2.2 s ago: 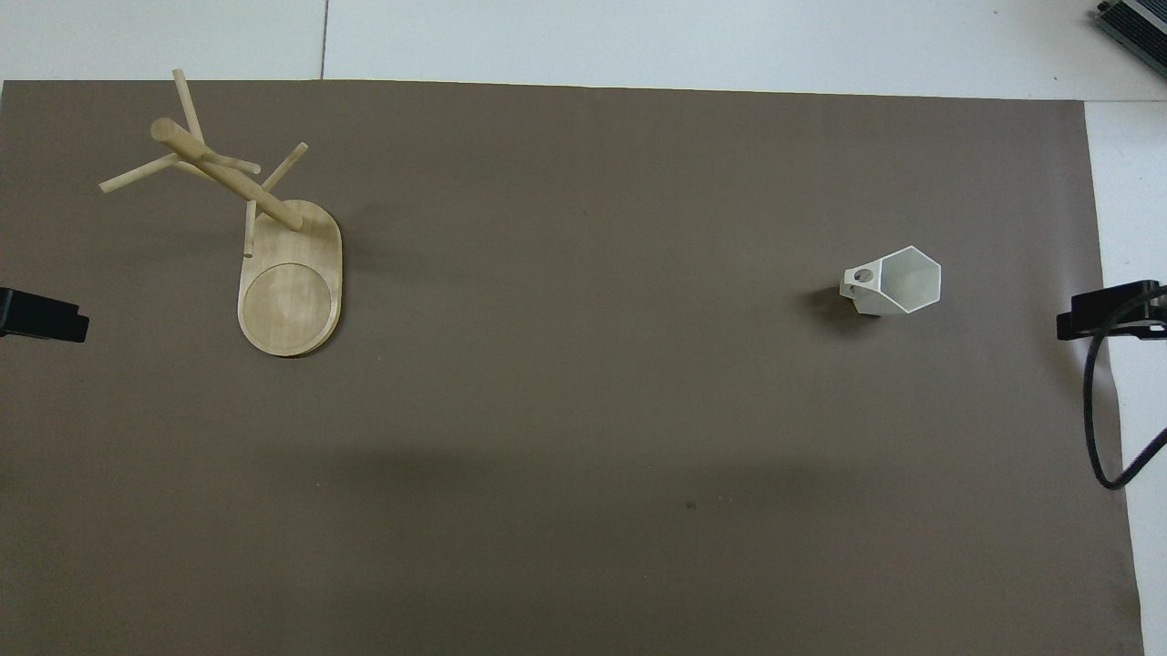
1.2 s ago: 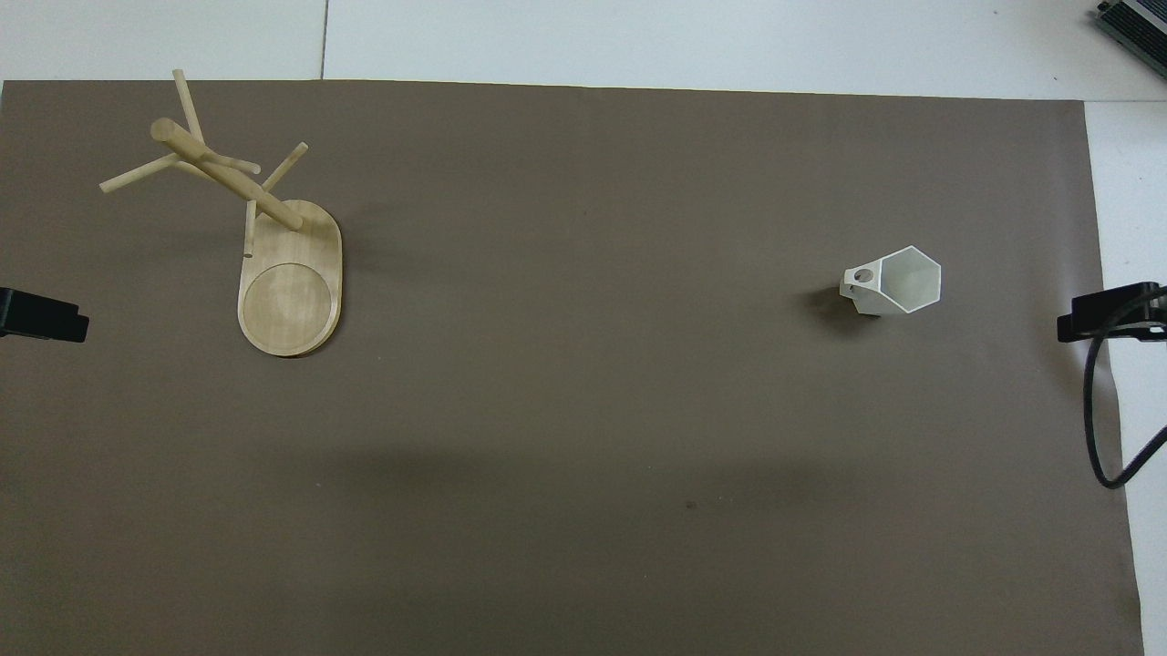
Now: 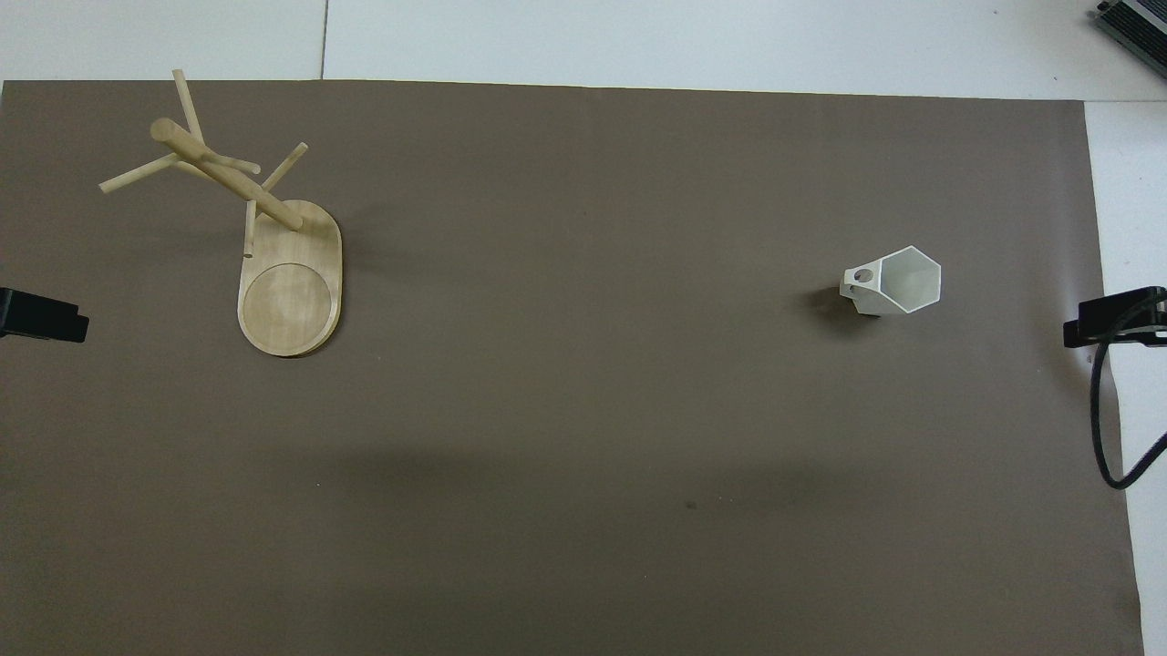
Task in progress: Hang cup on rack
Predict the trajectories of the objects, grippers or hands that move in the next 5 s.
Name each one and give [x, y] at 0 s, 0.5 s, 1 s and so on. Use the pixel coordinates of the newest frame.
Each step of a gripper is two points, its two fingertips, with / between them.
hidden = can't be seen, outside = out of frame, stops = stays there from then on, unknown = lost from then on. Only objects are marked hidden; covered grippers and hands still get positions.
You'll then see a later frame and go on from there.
white hexagonal cup: [893, 282] [893, 282] [893, 282] [893, 282] [893, 282] [893, 282] [893, 282] [894, 283] [890, 280] [844, 250] [794, 214]
robot's right gripper: [1165, 356]/[1064, 345] [1138, 324]/[1043, 312] [1059, 294]/[977, 284] [997, 273]/[926, 264] [977, 279]/[909, 271] [967, 281]/[912, 274] [960, 289]/[909, 283] [934, 294]/[922, 292] [929, 292]/[925, 292] [865, 253]/[861, 251] [763, 205]/[761, 203]

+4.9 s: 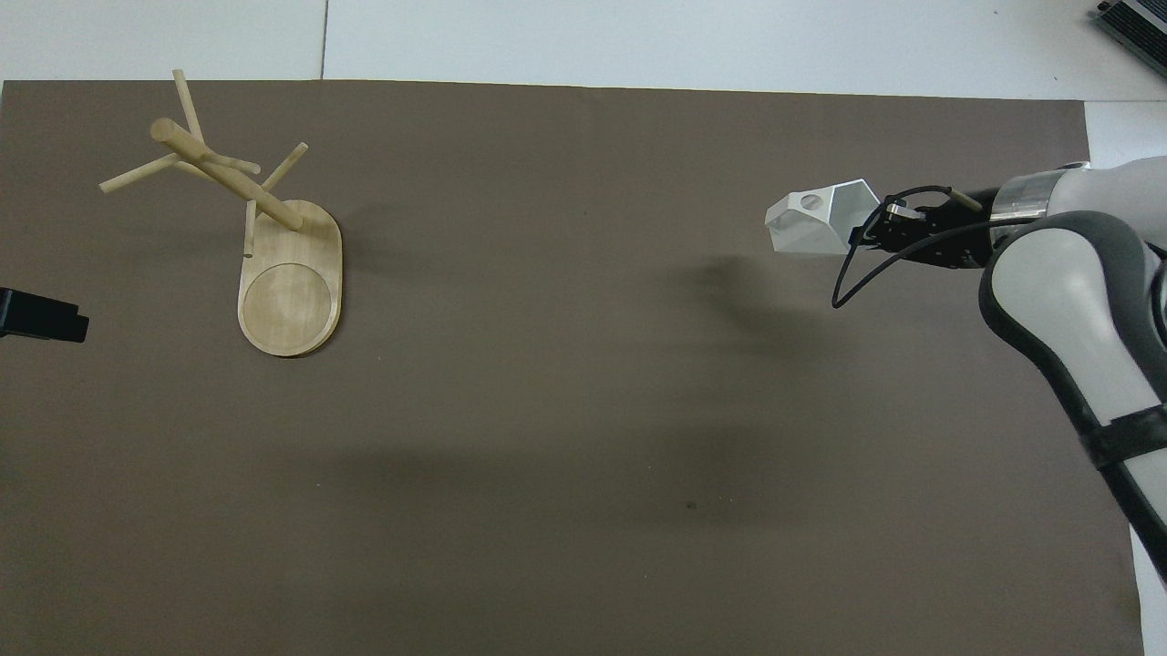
white hexagonal cup: [822, 219] [680, 200] [614, 217] [572, 229] [492, 236] [457, 244] [452, 262] stops
robot's left gripper: [77, 328]/outside [76, 330]/outside [89, 334]/[2, 288] [154, 331]/[100, 260] [228, 339]/[193, 258] [300, 325]/[272, 245] [364, 333]/[341, 248] [395, 330]/[375, 241] [432, 328]/[405, 243] [442, 329]/[414, 243] [447, 329]/[418, 244]
robot's right gripper: [782, 206]/[779, 204] [691, 222]/[689, 220] [606, 246]/[604, 245] [531, 249]/[528, 247] [516, 256]/[513, 254] [501, 263]/[498, 262] [501, 283]/[497, 282] stops

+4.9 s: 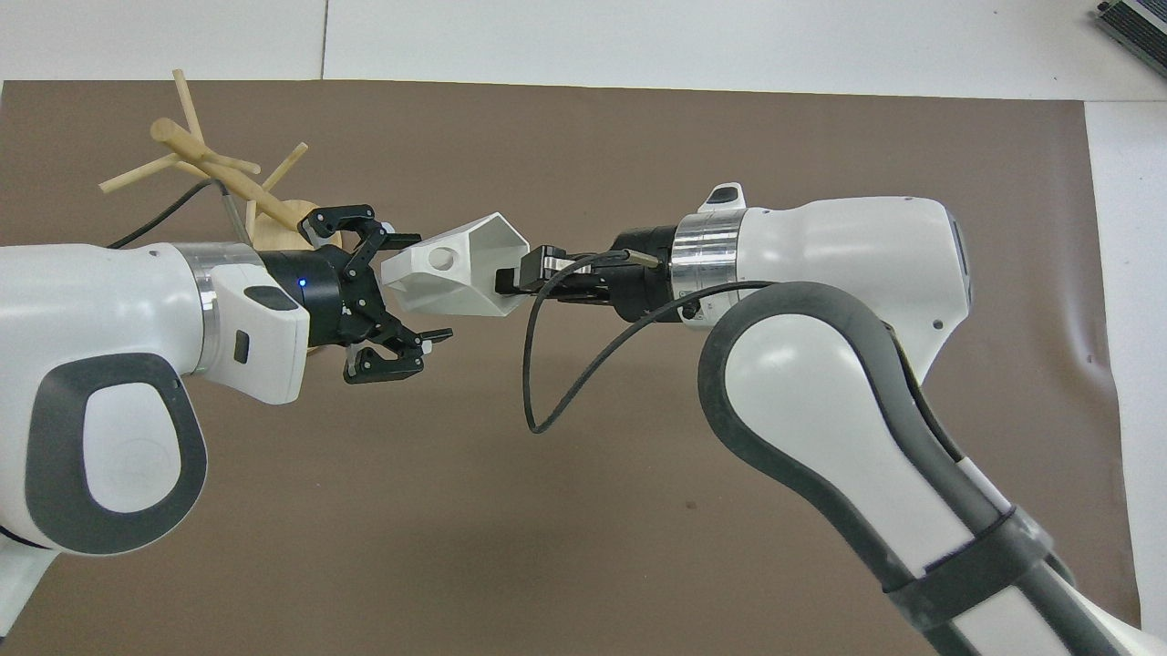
white hexagonal cup: [458, 268] [458, 268] [459, 269] [459, 266] [455, 264] [390, 236] [367, 230] [341, 224] [334, 220] [337, 202] [320, 189]
robot's left gripper: [446, 329]/[418, 243] [447, 317]/[424, 251] [448, 317]/[425, 252] [448, 317]/[426, 253] [435, 310]/[412, 247] [378, 288]/[350, 229] [357, 281]/[322, 228] [341, 284]/[296, 239] [336, 280]/[289, 239] [349, 259]/[299, 228] [337, 243]/[285, 222]
robot's right gripper: [503, 284]/[499, 283] [504, 284]/[500, 283] [505, 284]/[502, 283] [521, 284]/[491, 273] [549, 287]/[491, 265] [617, 264]/[558, 249] [739, 247]/[672, 250] [880, 270]/[806, 282] [994, 304]/[912, 311] [1124, 332]/[1030, 328] outside/[1087, 305]

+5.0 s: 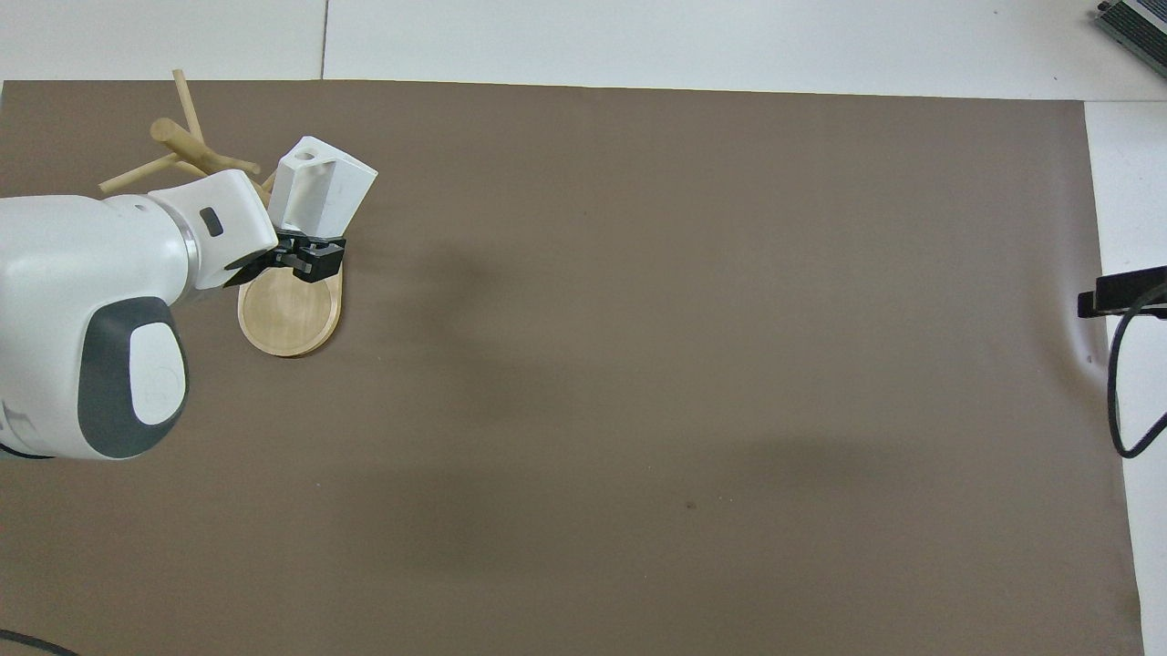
white hexagonal cup: [321, 190] [293, 185] [288, 188] [283, 188] [269, 187] [261, 186] [259, 186] [263, 168] [263, 180] stops
robot's left gripper: [338, 243]/[286, 222] [318, 234]/[264, 223] [321, 234]/[269, 232] [314, 226]/[266, 234] [309, 222]/[265, 236] [305, 220]/[262, 236] [306, 220]/[263, 236] [310, 214]/[252, 235] [259, 240]/[189, 252] [160, 281]/[62, 280] [141, 323]/[36, 319]
robot's right gripper: outside/[1086, 305] outside/[1110, 298] outside/[1110, 314] outside/[1110, 319] outside/[1101, 320] stops

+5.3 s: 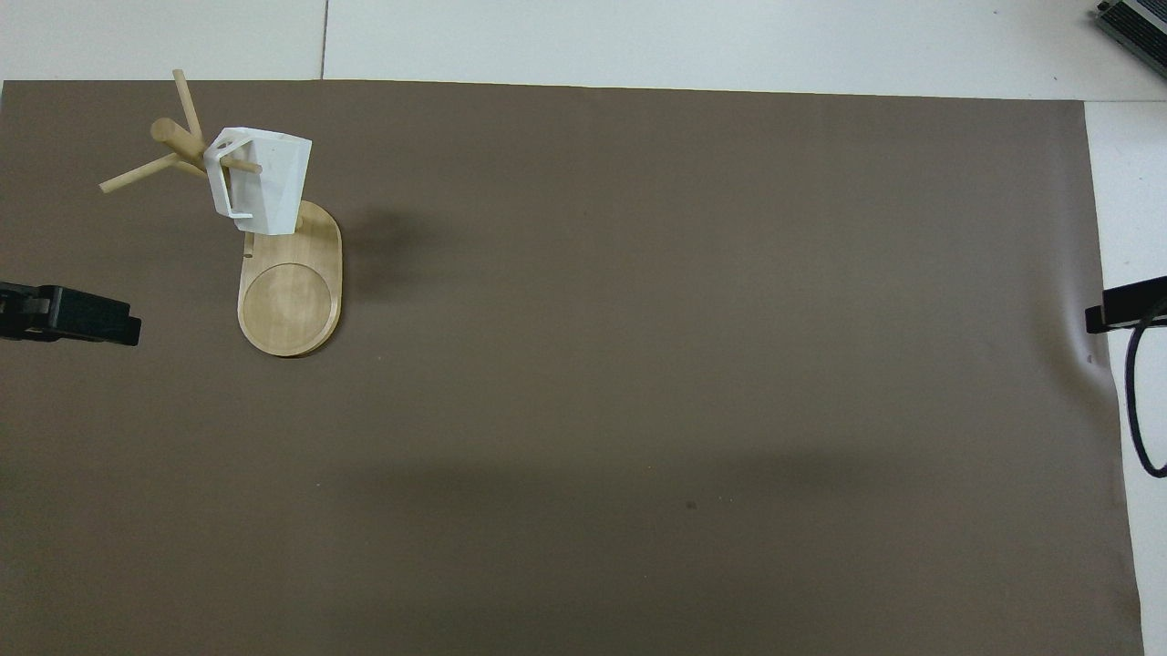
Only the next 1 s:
robot's left gripper: [130, 331]/[22, 327] [105, 343]/outside [104, 325]/outside

